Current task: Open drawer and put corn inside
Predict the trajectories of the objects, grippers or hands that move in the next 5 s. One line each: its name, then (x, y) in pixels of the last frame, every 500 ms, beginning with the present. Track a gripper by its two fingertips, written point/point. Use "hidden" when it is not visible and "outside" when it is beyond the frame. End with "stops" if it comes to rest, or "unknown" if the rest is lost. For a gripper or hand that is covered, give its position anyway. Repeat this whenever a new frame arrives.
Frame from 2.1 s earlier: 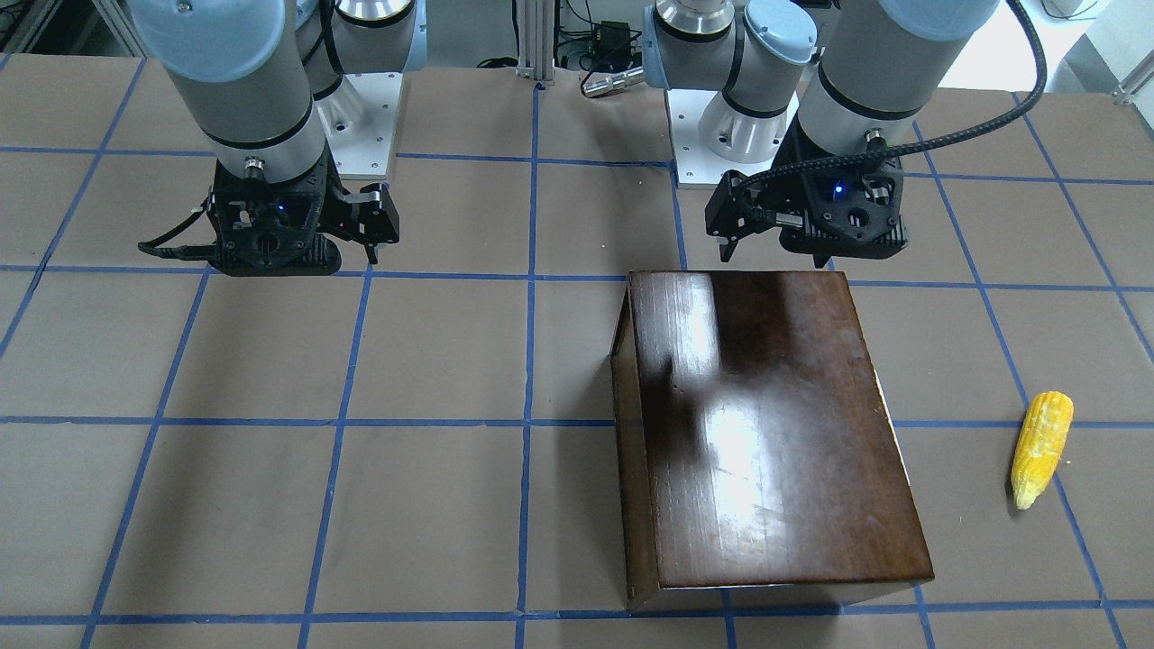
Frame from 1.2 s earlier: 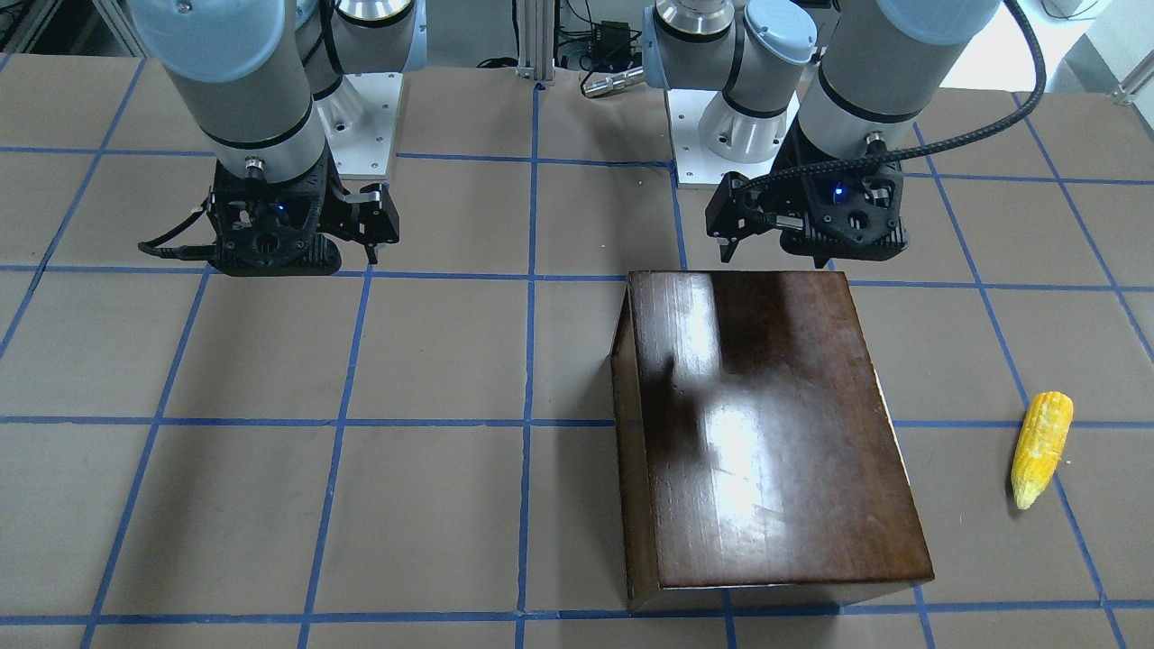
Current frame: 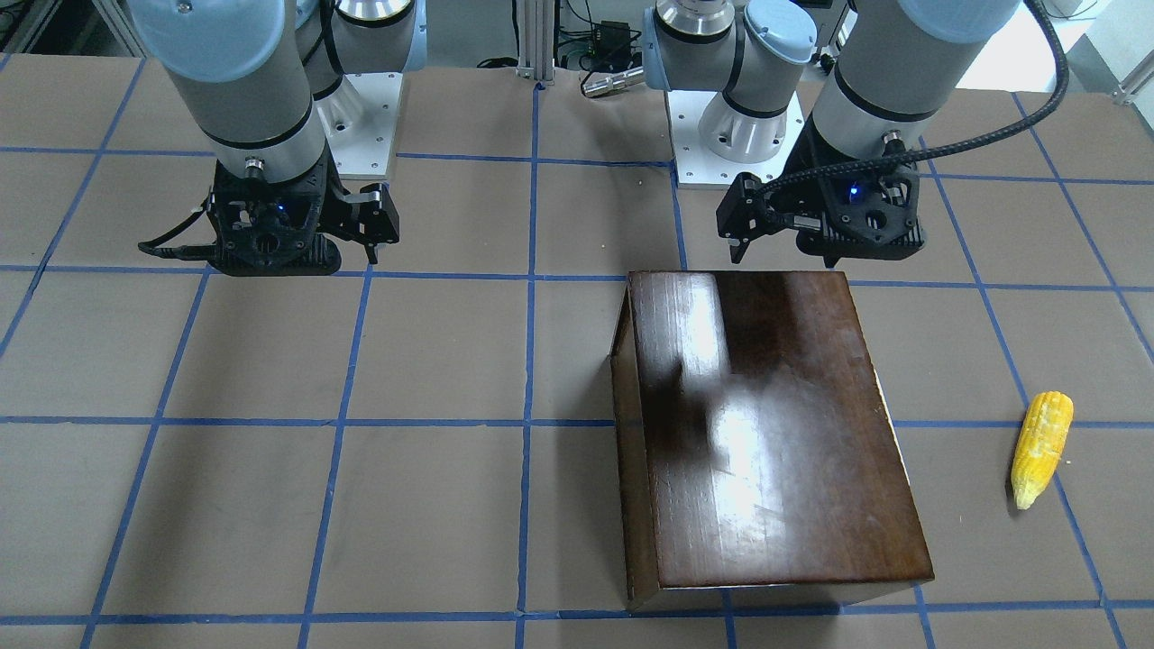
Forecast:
robot's left gripper: (820, 262)/(736, 257) (819, 265)/(735, 260) (838, 276)/(753, 273) (921, 279)/(838, 283) (1002, 295)/(926, 297) (1034, 329)/(964, 325) (1021, 380)/(955, 372) (989, 405)/(930, 396) (958, 422)/(907, 413) (939, 432)/(891, 422) (923, 432)/(877, 421)

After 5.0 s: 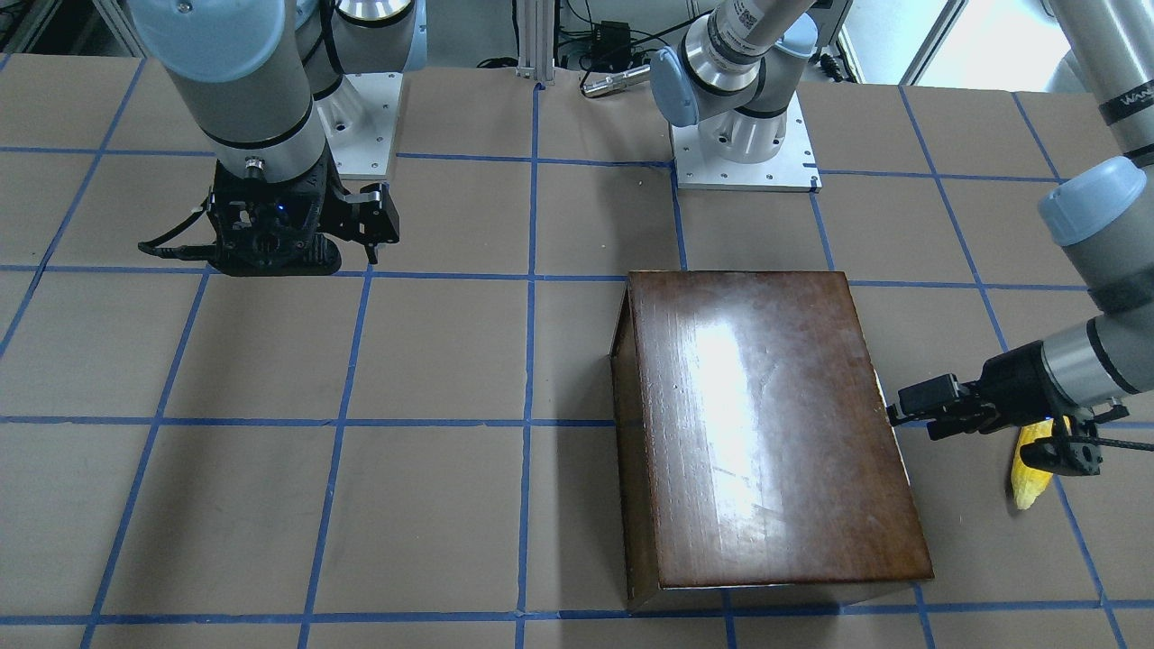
wooden drawer with white handle: (765, 431) (765, 431) (765, 431) (767, 431) (771, 431) (776, 431) (783, 431) (792, 431) (802, 431) (816, 431) (838, 431)
robot's left gripper: (923, 432)/(878, 421) (907, 431)/(864, 420) (901, 432)/(858, 421) (902, 435)/(859, 424) (910, 437)/(867, 425) (917, 439)/(872, 424) (929, 440)/(882, 426) (945, 440)/(896, 426) (959, 441)/(907, 426) (979, 443)/(925, 427) (1009, 445)/(954, 430)

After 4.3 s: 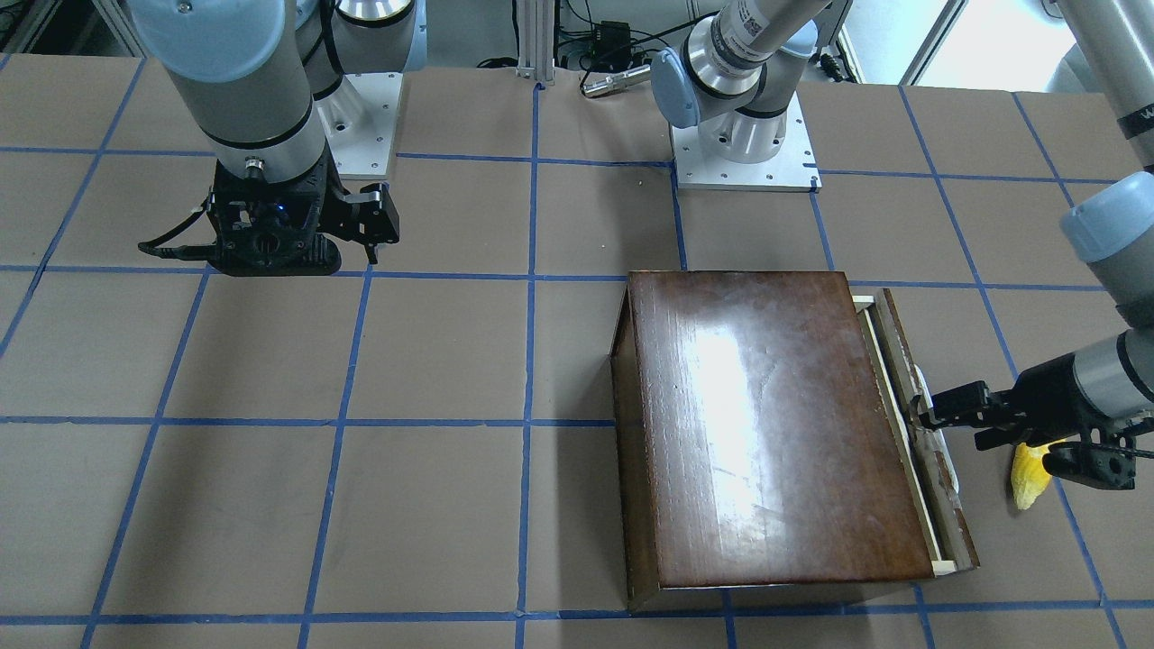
yellow corn cob: (1040, 449) (1040, 449) (1040, 449) (1040, 449) (1040, 449) (1040, 449) (1040, 449) (1040, 449) (1040, 449) (1048, 452) (1065, 453)
wooden drawer with white handle: (808, 431) (829, 431) (851, 431) (864, 431) stops
robot's left gripper: (971, 442)/(917, 426) (999, 444)/(945, 429) (1017, 446)/(962, 429) (1028, 444)/(973, 428) (1050, 440)/(992, 423) (1103, 433)/(1039, 414) (1108, 435)/(1043, 407) (1087, 441)/(1027, 409) (1071, 444)/(1014, 410) (1057, 444)/(1025, 426) (1079, 445)/(1052, 432)

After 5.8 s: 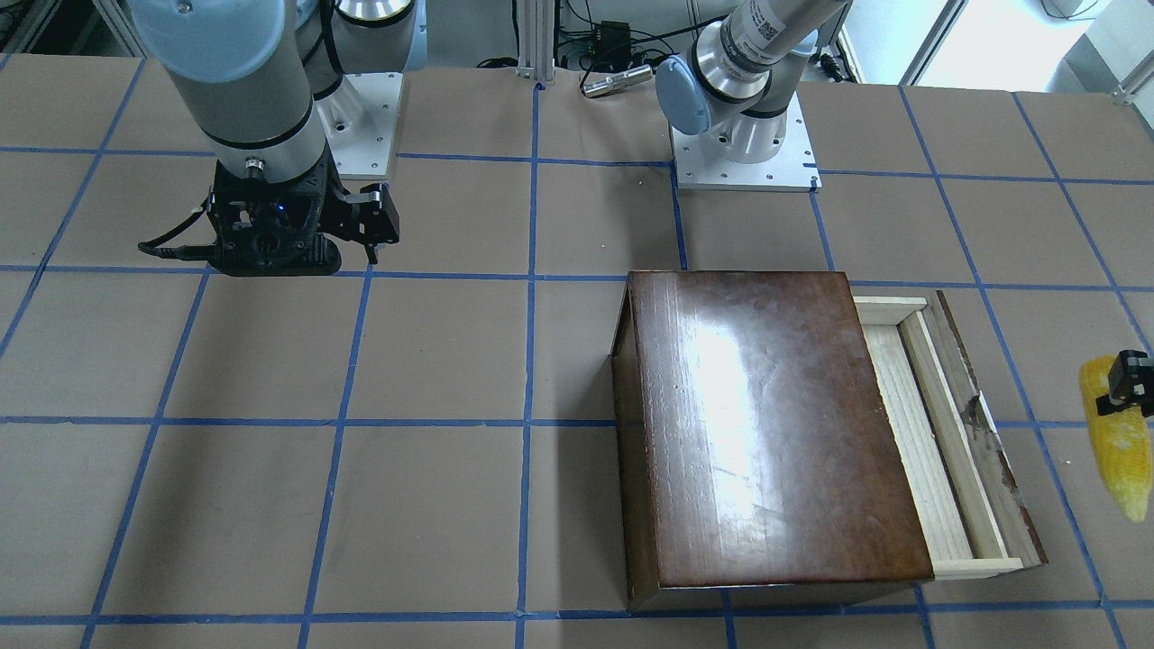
yellow corn cob: (1116, 436) (1075, 427) (1012, 430) (945, 436) (933, 441) (925, 447) (917, 452) stops
robot's left gripper: (1118, 416)/(1098, 411) (1080, 400)/(1059, 398) (988, 407)/(969, 406) (941, 410)/(923, 409) (924, 420)/(907, 420) (912, 427)/(897, 427) (943, 424)/(886, 423) (959, 410)/(897, 409) (999, 384)/(927, 382) (942, 361)/(858, 359) (857, 333)/(771, 325)

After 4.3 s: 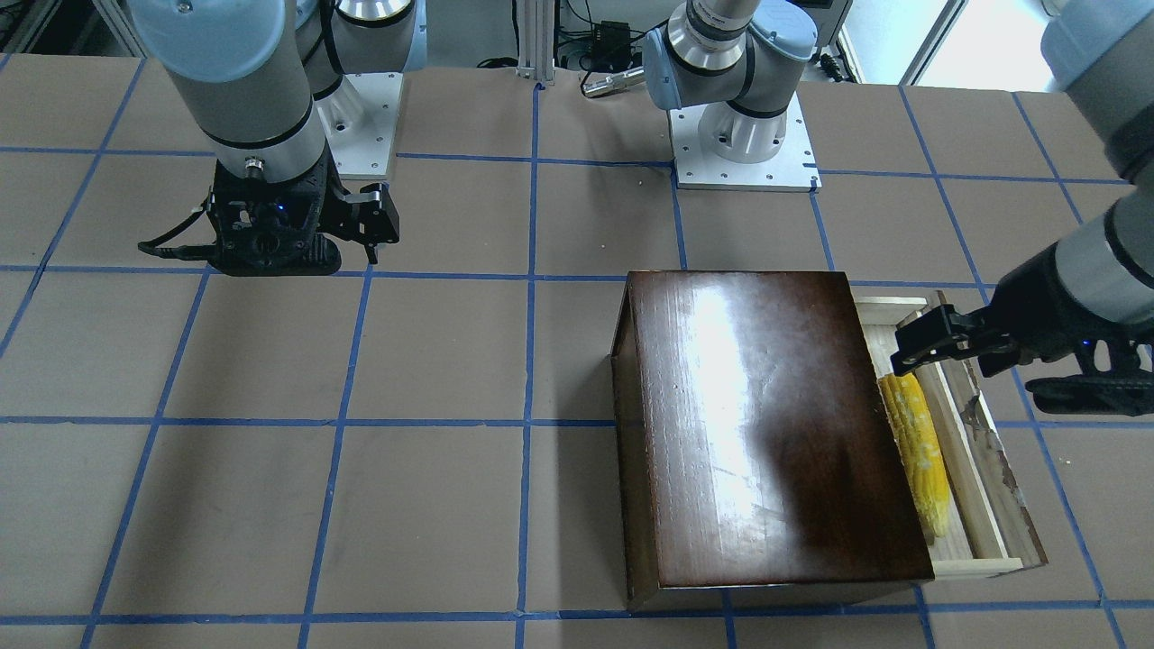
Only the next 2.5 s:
robot's left gripper: (976, 370)/(897, 368) (886, 349)/(799, 341) (830, 310)/(746, 303) (811, 277)/(729, 272) (811, 260)/(730, 257) (816, 260)/(733, 257)

